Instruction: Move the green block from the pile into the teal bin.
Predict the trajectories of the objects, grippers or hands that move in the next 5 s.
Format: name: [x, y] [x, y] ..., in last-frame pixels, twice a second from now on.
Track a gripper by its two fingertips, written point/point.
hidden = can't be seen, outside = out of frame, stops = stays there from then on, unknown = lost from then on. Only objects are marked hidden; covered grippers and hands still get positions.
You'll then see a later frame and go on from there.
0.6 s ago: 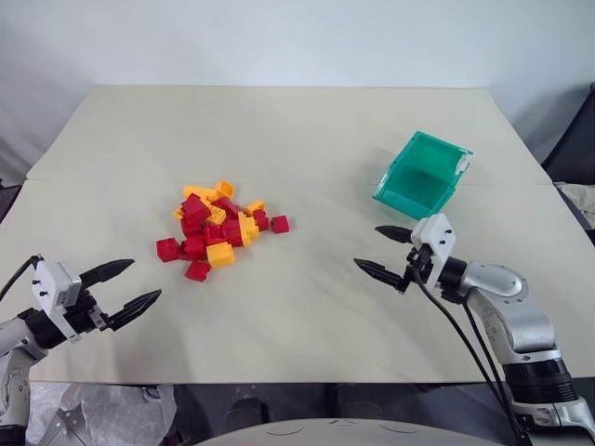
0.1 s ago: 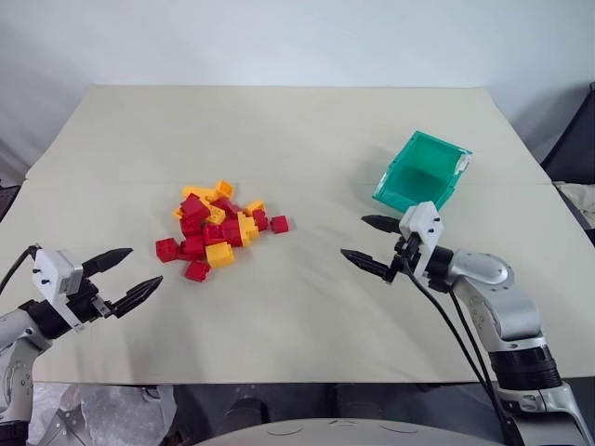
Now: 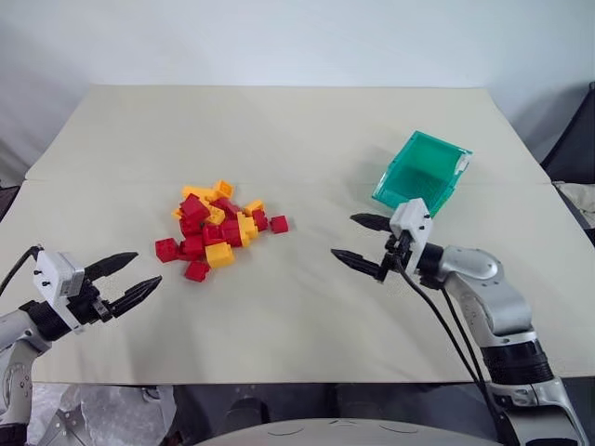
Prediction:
green block: hidden hidden [192, 226] [198, 225] hidden [192, 223] [195, 222] [195, 222] [193, 222] [192, 217] [237, 191]
square yellow block: [250, 228] [251, 227] [252, 227] [258, 226] [280, 258] [308, 298] stops
long yellow block: [244, 230] [245, 230] [246, 230] [252, 229] [284, 236] [300, 242] stops
small red block: [260, 220] [261, 220] [261, 219] [266, 218] [275, 208] stops
small red block: [232, 210] [234, 210] [235, 209] [242, 208] [256, 186] stops
small red block: [192, 226] [192, 219] [192, 211] [196, 208] [134, 225] [134, 226] [137, 225] [139, 225] hidden hidden [138, 229]
red block: [167, 249] [168, 249] [168, 249] [175, 244] [182, 246] [183, 244] [185, 243] [186, 243] [183, 244] [186, 243] [188, 243]
wide red block: [232, 232] [233, 233] [234, 233] [240, 232] [253, 247] [264, 249] stops
small yellow block: [224, 190] [225, 187] [227, 185] [232, 183] [226, 185] [226, 185] [228, 184] [229, 184] [227, 185] [230, 184] [233, 178]
left gripper: [139, 253]/[163, 276] [155, 232]/[169, 247] [172, 212]/[175, 218] [184, 208]/[186, 213] [242, 208]/[244, 211] [174, 222]/[179, 227] [153, 215]/[176, 227] [149, 203]/[186, 218] [189, 208]/[209, 228] [193, 209]/[205, 223] [240, 185]/[251, 198]
right gripper: [350, 216]/[330, 250] [342, 214]/[321, 248] [333, 211]/[312, 247] [328, 203]/[307, 238] [327, 203]/[306, 238] [326, 204]/[306, 240] [323, 205]/[304, 241] [322, 206]/[302, 242] [325, 203]/[305, 239] [325, 203]/[305, 238] [345, 203]/[323, 237]

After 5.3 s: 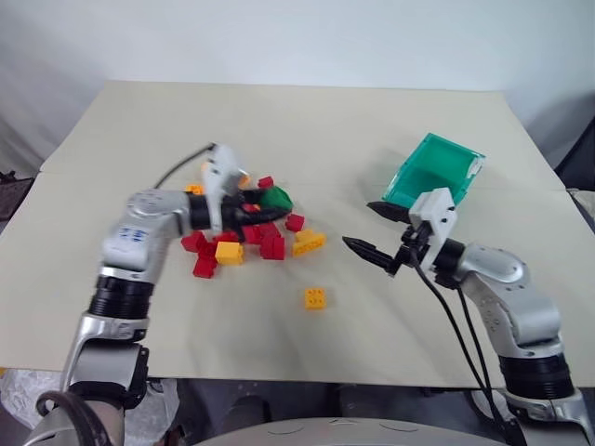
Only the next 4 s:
green block: [276, 200] [348, 240] [341, 243] [336, 243] [330, 242] [328, 243] [341, 208] [397, 167] [428, 151]
square yellow block: [315, 298] [312, 297] [313, 297] [310, 297] [306, 296] [304, 298] stops
long yellow block: [309, 242] hidden hidden [302, 241] [298, 241] [296, 242] stops
small red block: [295, 222] hidden hidden [288, 222] [284, 223] [280, 224] stops
small red block: hidden [278, 206] [280, 207] [276, 207] [271, 208] [267, 208] stops
small red block: [266, 184] [261, 186] [263, 186] [259, 187] [254, 187] [250, 187] [248, 188] hidden hidden
small red block: hidden [144, 225] [146, 224] hidden hidden hidden [126, 233] stops
red block: [193, 242] [191, 242] [191, 241] hidden [184, 245] [179, 248] hidden hidden hidden
wide red block: [272, 247] [271, 248] [270, 248] [267, 247] [262, 248] [259, 249] stops
small yellow block: [240, 178] [236, 178] [238, 178] [234, 180] [228, 180] [223, 181] [221, 181] hidden [217, 183]
left gripper: [279, 192]/[291, 212] [352, 230]/[361, 260] [346, 234]/[344, 276] [271, 214]/[277, 253] [231, 218]/[243, 258] [218, 229]/[232, 270] [228, 225]/[242, 267] [266, 193]/[284, 231] [290, 168]/[311, 203]
right gripper: [366, 204]/[342, 237] [416, 241]/[390, 276] [431, 239]/[404, 275] [456, 257]/[429, 293] [382, 229]/[367, 265] [336, 227]/[330, 258] [341, 197]/[333, 222] [394, 159]/[385, 177] [421, 138]/[404, 155]

